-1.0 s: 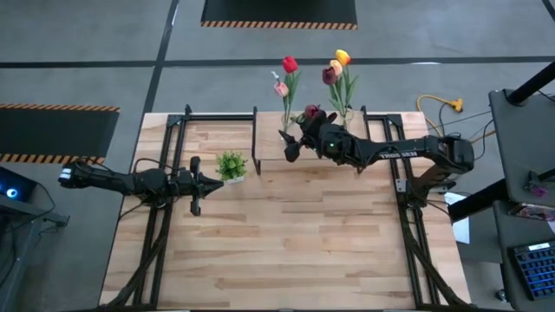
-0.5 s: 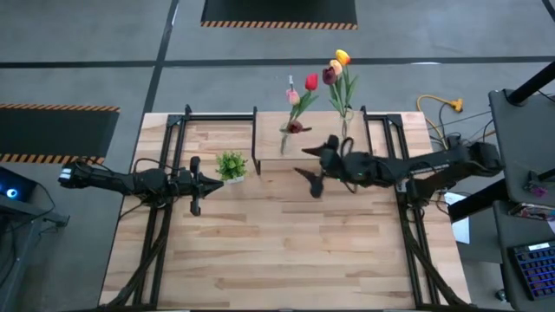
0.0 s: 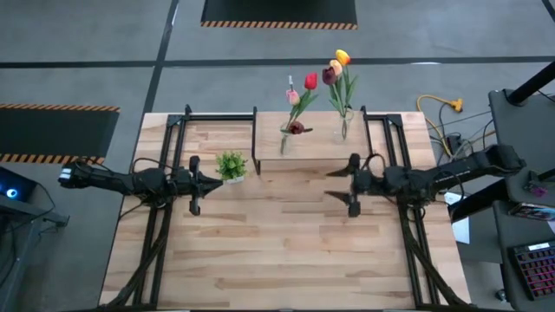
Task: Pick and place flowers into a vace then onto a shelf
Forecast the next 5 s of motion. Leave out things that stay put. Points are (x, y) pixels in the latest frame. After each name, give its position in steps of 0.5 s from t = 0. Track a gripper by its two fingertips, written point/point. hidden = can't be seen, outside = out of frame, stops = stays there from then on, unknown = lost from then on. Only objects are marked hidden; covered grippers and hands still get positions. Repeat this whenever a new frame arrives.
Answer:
robot's right gripper: (323, 193)/(324, 178) (342, 188)/(343, 175) (354, 184)/(354, 171) (352, 184)/(353, 171) (352, 182)/(352, 177) stops

